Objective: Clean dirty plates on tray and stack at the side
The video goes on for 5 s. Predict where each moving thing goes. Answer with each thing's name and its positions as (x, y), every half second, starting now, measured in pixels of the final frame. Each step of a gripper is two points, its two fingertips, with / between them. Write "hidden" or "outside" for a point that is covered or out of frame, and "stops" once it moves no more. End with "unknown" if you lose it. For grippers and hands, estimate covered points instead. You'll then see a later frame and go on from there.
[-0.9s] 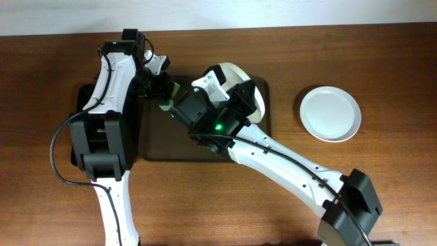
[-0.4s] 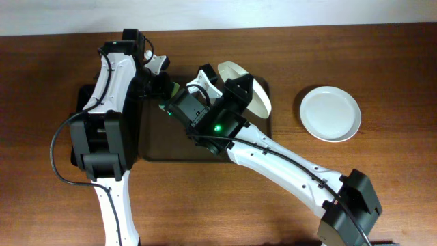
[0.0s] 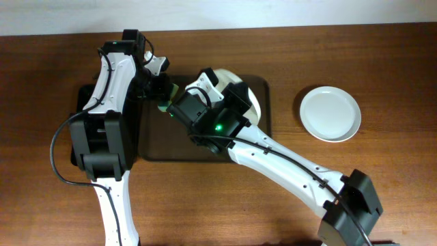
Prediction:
white plate: (233, 99) (283, 90) (333, 113) stops
green and yellow sponge: (168, 98) (169, 97) (168, 92) (138, 78) (101, 124) (108, 129) stops
robot's left gripper: (169, 98)/(169, 98) (169, 99)/(169, 99) (174, 97)/(174, 97) (129, 69)/(129, 69) (97, 127)/(110, 123) (75, 77)/(112, 69) (75, 77)/(112, 69) (75, 77)/(112, 69) (75, 77)/(112, 69) (75, 77)/(112, 69) (82, 117)/(126, 114)
robot's right gripper: (245, 84)/(245, 84) (349, 92)/(349, 92) (356, 128)/(357, 129) (290, 87)/(318, 96) (261, 92)/(292, 93) (329, 72)/(377, 78) (339, 96)/(383, 104) (317, 141)/(352, 141) (301, 150)/(334, 147) stops

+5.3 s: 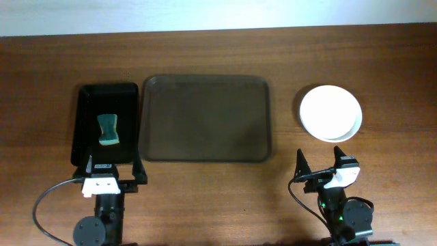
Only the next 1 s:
robot's left gripper: (93, 146)/(135, 145) (106, 155)/(144, 156) (106, 155)/(144, 156)

